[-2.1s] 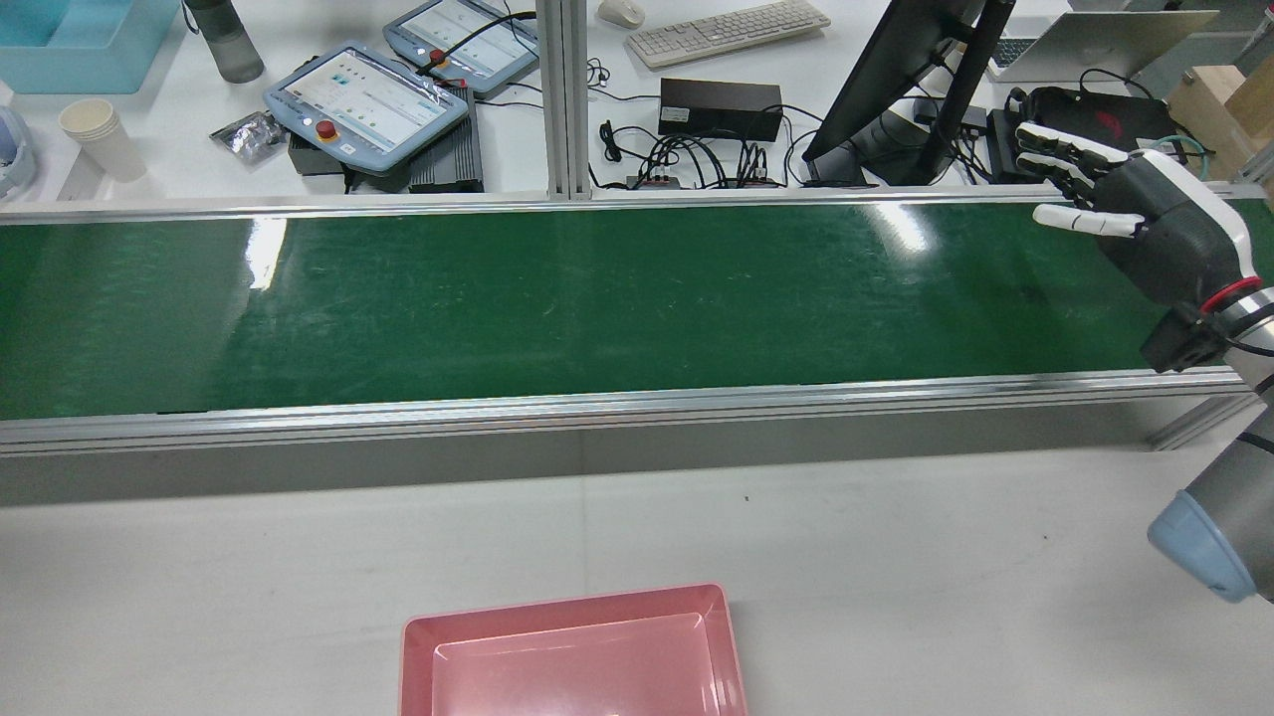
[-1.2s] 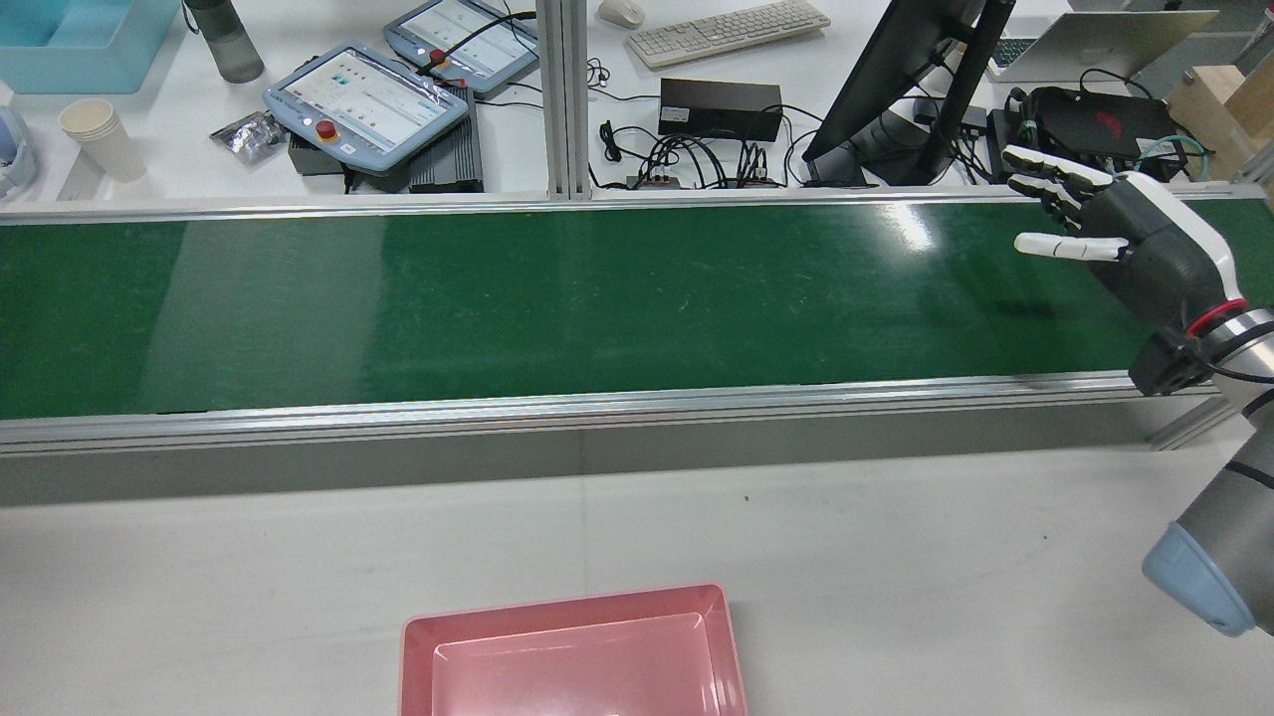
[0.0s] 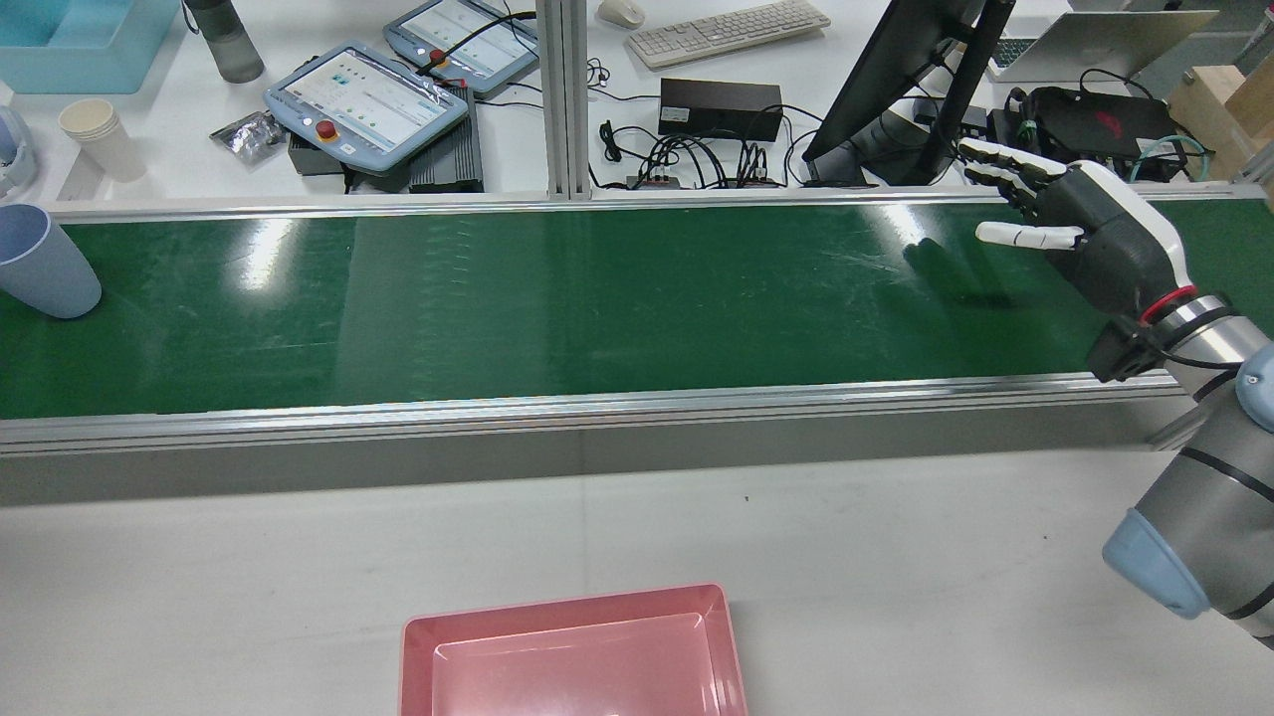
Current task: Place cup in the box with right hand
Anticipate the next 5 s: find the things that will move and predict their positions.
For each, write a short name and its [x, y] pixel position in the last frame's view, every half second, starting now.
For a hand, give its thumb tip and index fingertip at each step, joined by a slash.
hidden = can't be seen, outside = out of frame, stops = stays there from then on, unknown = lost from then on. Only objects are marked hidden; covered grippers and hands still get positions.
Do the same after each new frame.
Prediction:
blue plastic cup: [34, 261] [113, 258] [196, 256] [277, 254] [354, 251] [431, 249] [506, 247] [582, 244] [659, 243] [727, 241] [801, 239]
five-fingered robot hand: [977, 231]/[961, 143] [955, 237]/[941, 148] [943, 241]/[932, 154] [936, 235]/[924, 152] [931, 237]/[917, 152] [920, 247]/[908, 157] [910, 252]/[898, 162] [901, 257]/[889, 168] [894, 264]/[884, 173] [888, 272]/[880, 181] [884, 278]/[876, 187]

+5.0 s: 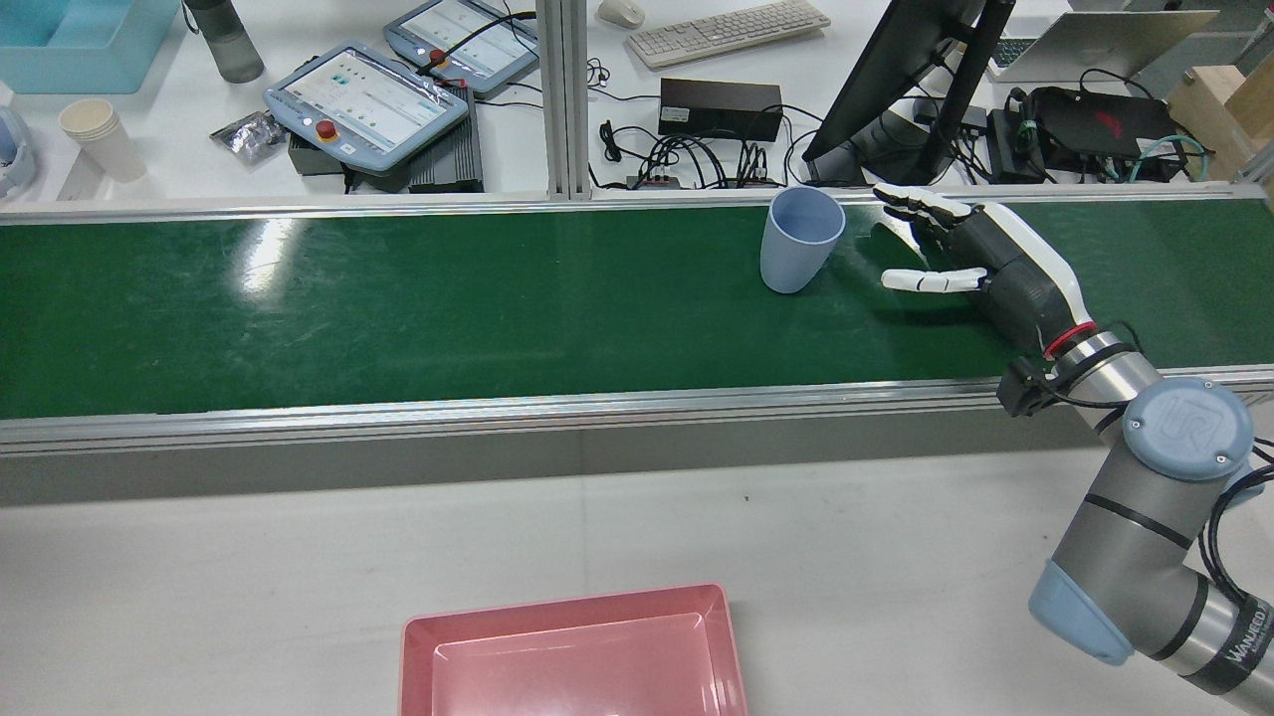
blue plastic cup: [800, 239] [865, 238] [929, 235] [987, 217] [1002, 212] [899, 311] [734, 497] [666, 607] [628, 678] [641, 693] [641, 686]
five-fingered robot hand: [884, 278]/[876, 187] [888, 271]/[882, 182] [897, 261]/[892, 176] [948, 226]/[933, 168] [964, 216]/[927, 161] [864, 339]/[808, 260] [698, 562]/[640, 464] [656, 665]/[593, 575] [669, 714]/[561, 620] [682, 691]/[570, 532] [785, 537]/[690, 317]

